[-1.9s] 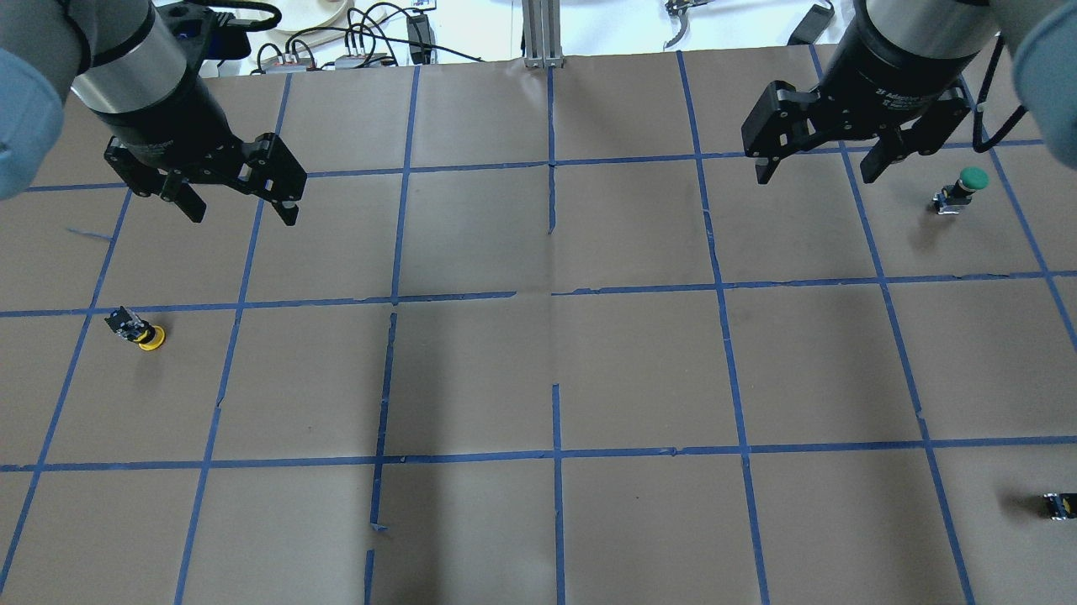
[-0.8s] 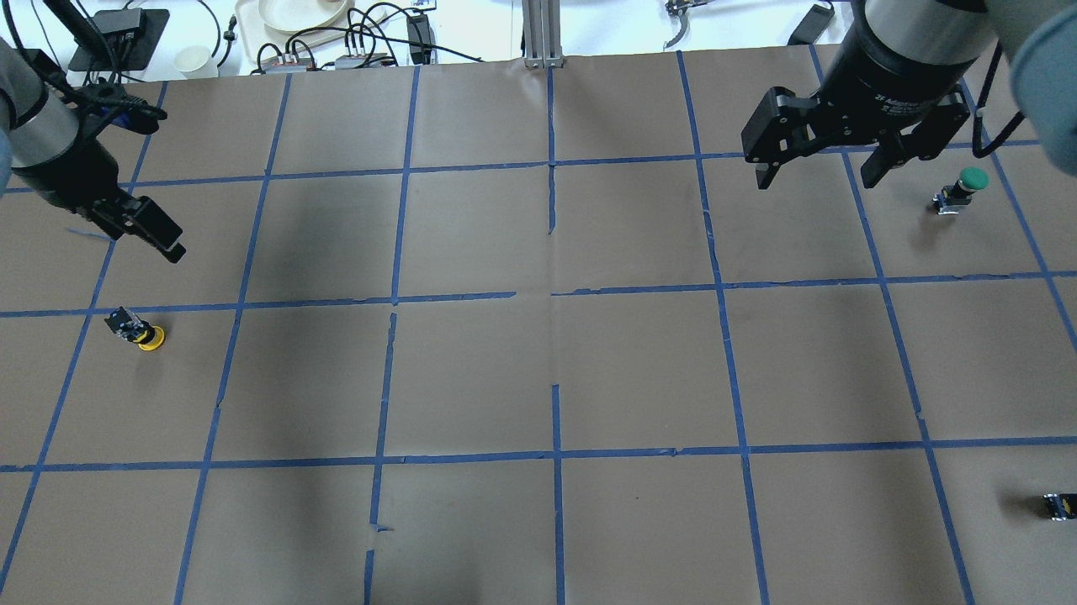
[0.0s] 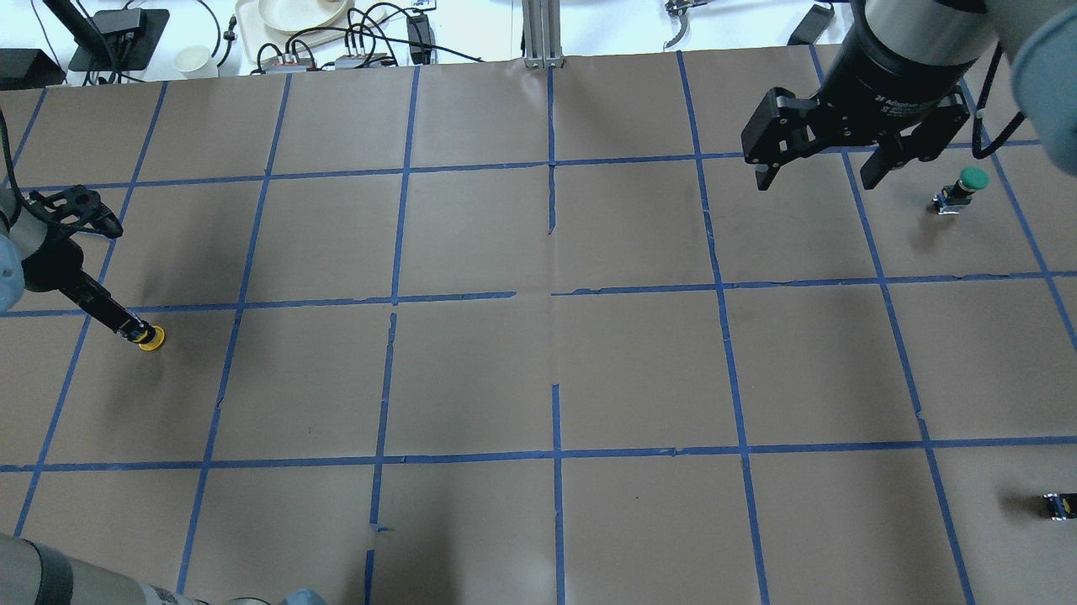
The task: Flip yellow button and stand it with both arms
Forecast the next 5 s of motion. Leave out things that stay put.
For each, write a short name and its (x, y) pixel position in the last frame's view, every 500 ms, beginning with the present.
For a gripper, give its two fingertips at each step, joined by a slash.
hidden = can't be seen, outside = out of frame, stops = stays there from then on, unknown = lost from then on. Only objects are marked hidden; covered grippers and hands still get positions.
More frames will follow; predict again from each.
yellow push button: (136, 329) (136, 329) (135, 328) (146, 318) (204, 299) (316, 274) (391, 239) (492, 202) (553, 177) (557, 159) (557, 140)
robot's left gripper: (94, 292)/(130, 324) (112, 311)/(147, 341) (120, 314)/(147, 337) (123, 310)/(139, 324) (181, 287)/(198, 298) (297, 265)/(315, 270) (407, 226)/(421, 219) (506, 191)/(515, 172) (552, 189)/(554, 162) (554, 161)/(552, 130) (556, 155)/(553, 122)
robot's right gripper: (767, 178)/(865, 181) (765, 180)/(863, 183) (761, 180)/(859, 183) (763, 181)/(861, 184) (765, 180)/(862, 183) (763, 179)/(861, 183) (781, 157)/(875, 172) (772, 138)/(847, 184) (710, 120)/(760, 204) (672, 94)/(699, 197) (614, 92)/(635, 191)

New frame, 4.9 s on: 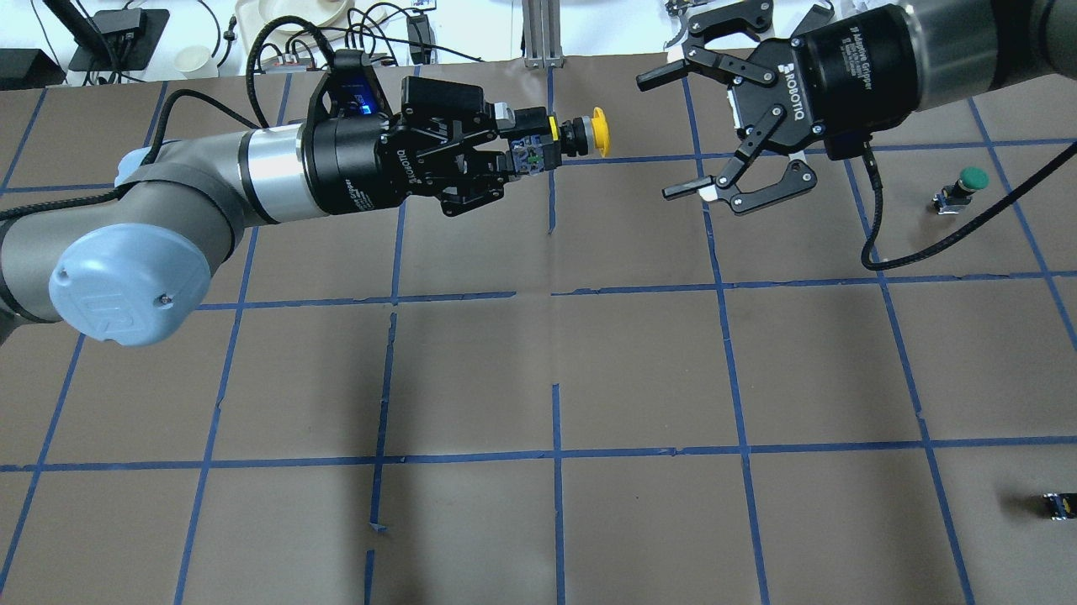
yellow push button: (557, 140) (559, 141) (559, 142) (559, 143) (559, 143) (559, 143) (587, 139) (684, 184) (795, 223) (905, 262) (992, 292)
robot's left gripper: (555, 154)/(552, 122) (557, 157)/(554, 124) (557, 158)/(554, 125) (557, 158)/(554, 125) (557, 157)/(554, 125) (557, 157)/(554, 124) (546, 175)/(538, 101) (530, 173)/(530, 99) (481, 210)/(514, 162) (365, 209)/(423, 192) (263, 195)/(337, 198)
robot's right gripper: (633, 87)/(653, 187) (576, 105)/(600, 200) (572, 114)/(591, 188) (578, 111)/(598, 186) (578, 119)/(592, 175) (577, 122)/(589, 167) (591, 108)/(602, 153) (686, 152)/(702, 192) (801, 221)/(827, 252) (909, 256)/(939, 280) (1017, 279)/(1045, 303)

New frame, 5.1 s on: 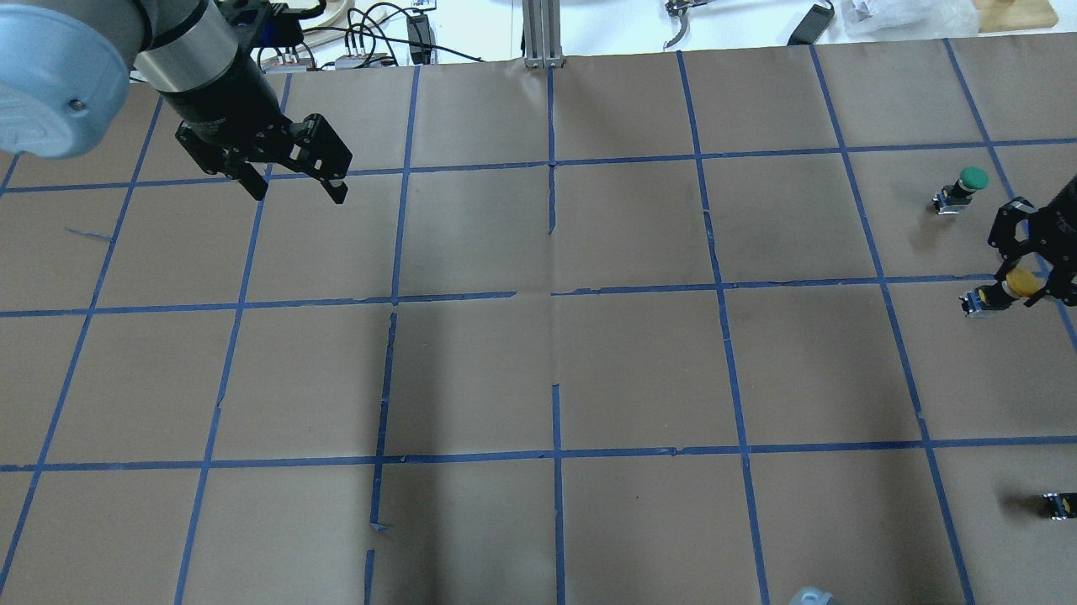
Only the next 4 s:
yellow push button: (1000, 292) (1024, 324) (1030, 340) (1022, 354) stops
robot's left gripper: (249, 194)/(326, 198) (225, 199)/(307, 203) stops
robot's right gripper: (1034, 288)/(1059, 313) (1055, 318)/(1075, 345) (1060, 331)/outside (1060, 322)/outside outside outside (919, 167)/(1011, 221) (759, 200)/(863, 223) (741, 191)/(843, 191)

